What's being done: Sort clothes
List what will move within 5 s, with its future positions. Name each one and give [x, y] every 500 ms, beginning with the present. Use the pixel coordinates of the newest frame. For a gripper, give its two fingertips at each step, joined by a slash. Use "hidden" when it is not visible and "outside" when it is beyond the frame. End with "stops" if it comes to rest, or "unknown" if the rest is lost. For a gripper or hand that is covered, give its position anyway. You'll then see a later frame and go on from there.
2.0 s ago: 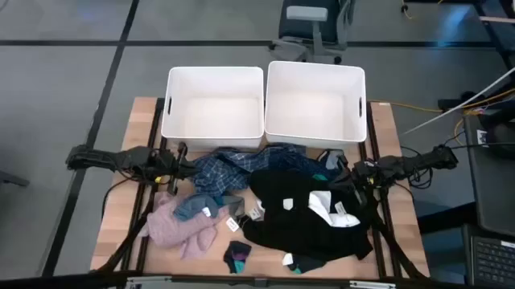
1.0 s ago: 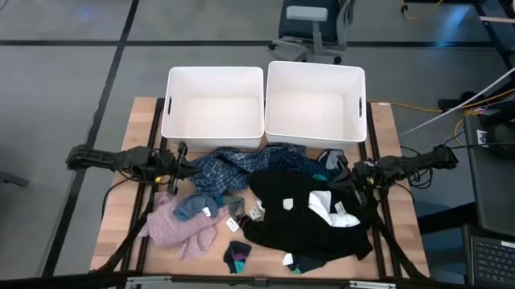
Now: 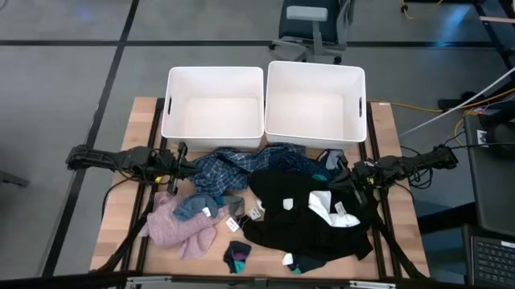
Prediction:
robot's left gripper: [203, 171]/[203, 171] [203, 171]/[203, 171] [203, 169]/[203, 169] [200, 167]/[200, 167] [210, 162]/[210, 162] [226, 171]/[226, 171] [229, 181]/[229, 181] [231, 172]/[230, 180] stops
robot's right gripper: [327, 186]/[327, 185] [326, 175]/[326, 175] [327, 164]/[327, 163] [331, 159]/[331, 158] [324, 153]/[324, 152] [310, 154]/[310, 153] [309, 157]/[309, 156] [305, 159]/[305, 158] stops

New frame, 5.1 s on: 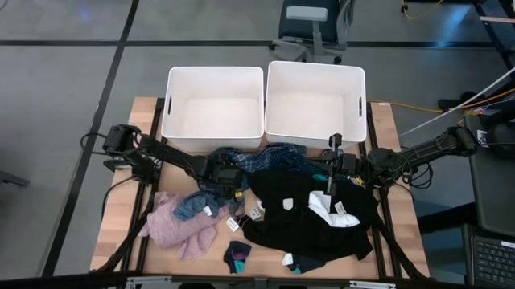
blue plaid shirt: [239, 166] [239, 166] [239, 165] [239, 161] [236, 154] [224, 131] [216, 112] [218, 111] [224, 125] [227, 131] [229, 135]
robot's left gripper: [231, 170]/[231, 181] [230, 174]/[230, 177] [232, 172]/[232, 174] [235, 163]/[236, 165] [236, 150]/[237, 153] [214, 105]/[216, 108] [195, 44]/[198, 47] [197, 40]/[200, 42] [213, 78]/[215, 80] [207, 89]/[213, 96] [236, 116]/[239, 128]

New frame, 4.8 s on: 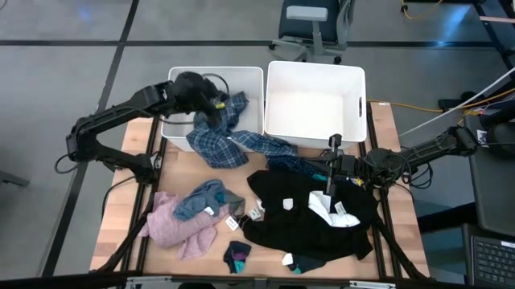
blue plaid shirt: [229, 135] [229, 135] [229, 135] [229, 135] [229, 135] [228, 134] [220, 127] [210, 118] [207, 117] [208, 121] [210, 124]
robot's left gripper: [220, 97]/[226, 107] [249, 148]/[247, 159] [264, 153]/[259, 160] [266, 142]/[260, 149] [263, 145]/[263, 145] [267, 146]/[267, 146] [239, 103]/[239, 103] [187, 46]/[187, 46] [206, 64]/[207, 65] [211, 80]/[215, 86] [230, 115]/[232, 127]

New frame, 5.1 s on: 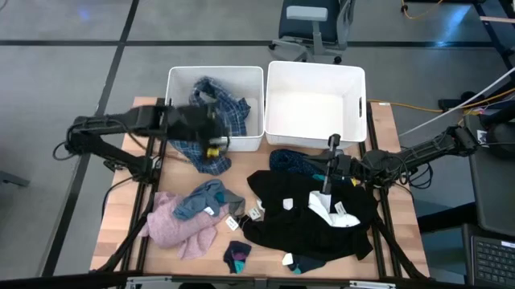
robot's left gripper: [230, 132]/[230, 144] [224, 159]/[221, 169] [218, 154]/[214, 162] [211, 150]/[207, 157] [204, 152]/[201, 156] [211, 156]/[211, 156] [217, 155]/[215, 158] [203, 155]/[198, 162] [199, 155]/[192, 159] [194, 153]/[193, 154] [211, 155]/[211, 155]

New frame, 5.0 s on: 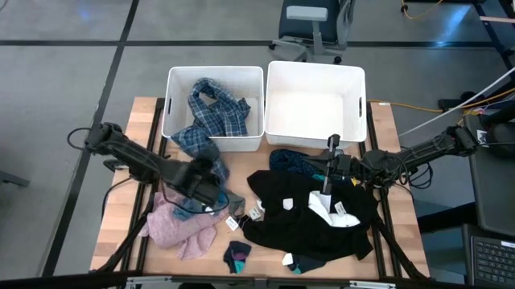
blue plaid shirt: [211, 127] [219, 113] [215, 112] stops
robot's left gripper: [211, 155]/[211, 155] [208, 105]/[208, 105] [199, 89]/[200, 89] [206, 96]/[206, 96] [202, 95]/[206, 101] [216, 117]/[219, 129] [228, 156]/[227, 169] [225, 160]/[224, 173] [219, 161]/[218, 174] stops
robot's right gripper: [302, 158]/[302, 157] [302, 158]/[302, 157] [302, 158]/[303, 157] [302, 158]/[303, 157] [301, 159]/[302, 158] [301, 158]/[302, 157] [301, 159]/[301, 158] [301, 178]/[303, 164] [315, 213]/[321, 201] [319, 210]/[325, 199] [320, 214]/[324, 205]

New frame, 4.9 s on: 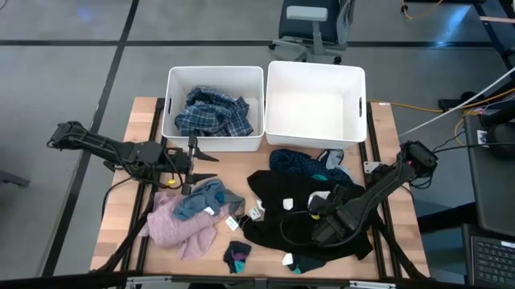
white sock: [330, 211] [330, 211] [328, 209] [326, 206] [308, 195] [303, 156] [314, 110] [312, 108] [300, 120] [292, 126] [291, 128]
robot's right gripper: [320, 212]/[325, 204] [322, 225]/[326, 216] [316, 215]/[320, 207] [319, 207]/[319, 206] [310, 186]/[311, 185] [306, 145]/[307, 144] [321, 95]/[322, 95] [320, 94]/[322, 92] [308, 114]/[319, 106] [299, 134]/[308, 123] [279, 186]/[284, 172]

